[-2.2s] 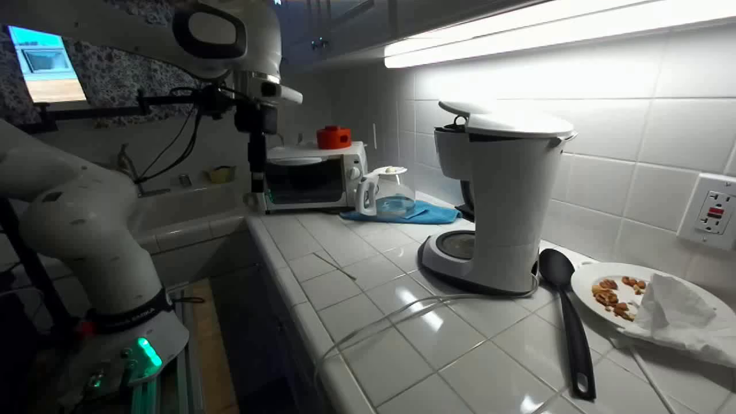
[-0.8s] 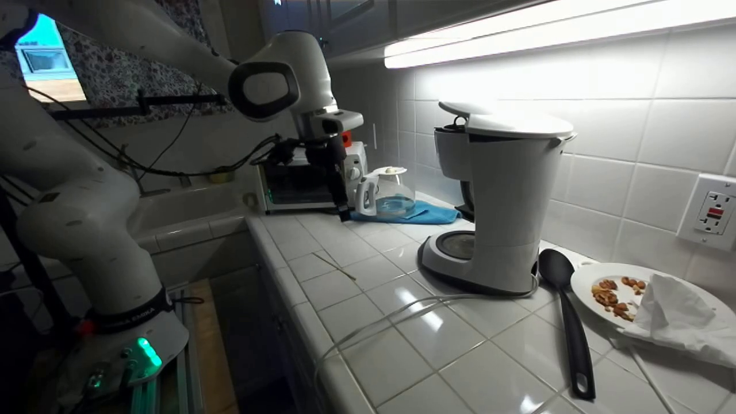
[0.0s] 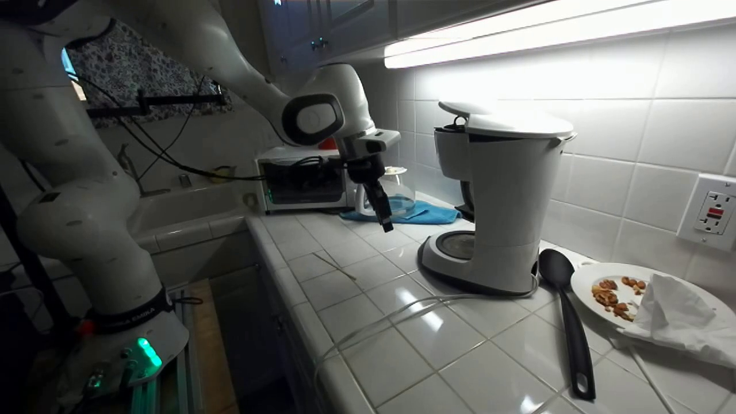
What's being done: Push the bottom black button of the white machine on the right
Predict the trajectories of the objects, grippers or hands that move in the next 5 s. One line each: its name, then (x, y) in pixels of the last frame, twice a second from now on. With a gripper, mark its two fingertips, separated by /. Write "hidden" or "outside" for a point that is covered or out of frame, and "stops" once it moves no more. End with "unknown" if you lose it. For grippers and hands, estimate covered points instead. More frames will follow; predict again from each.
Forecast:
gripper: (389, 230)/(385, 223) (406, 226)/(406, 225) (413, 227)/(412, 227) (414, 226)/(413, 225) (415, 235)/(415, 234) (426, 233)/(426, 233) stops

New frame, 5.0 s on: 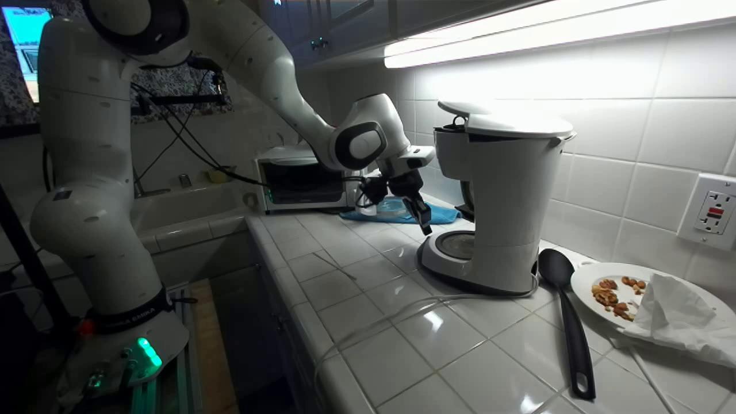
white coffee maker: (498, 199) (498, 199) (498, 199) (499, 200) (504, 201) (507, 202) (511, 203) (514, 204) (521, 206) (530, 208) (539, 211)
gripper: (428, 233)/(428, 233) (426, 236)/(425, 235) (426, 236)/(425, 236) (428, 237)/(428, 237) (432, 238)/(432, 238) (435, 239)/(435, 239) (438, 240)/(437, 239) (441, 241)/(440, 240) (445, 243)/(444, 243) (443, 251)/(441, 250) (446, 250)/(436, 244)

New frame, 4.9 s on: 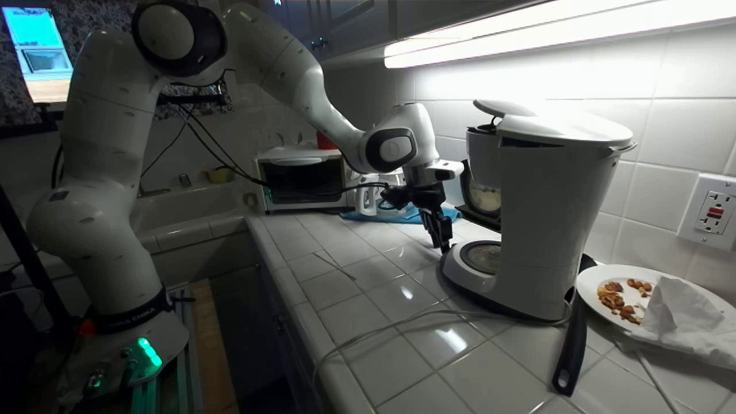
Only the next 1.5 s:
gripper: (446, 252)/(439, 247) (447, 237)/(432, 227) (429, 221)/(421, 213) (398, 205)/(400, 197)

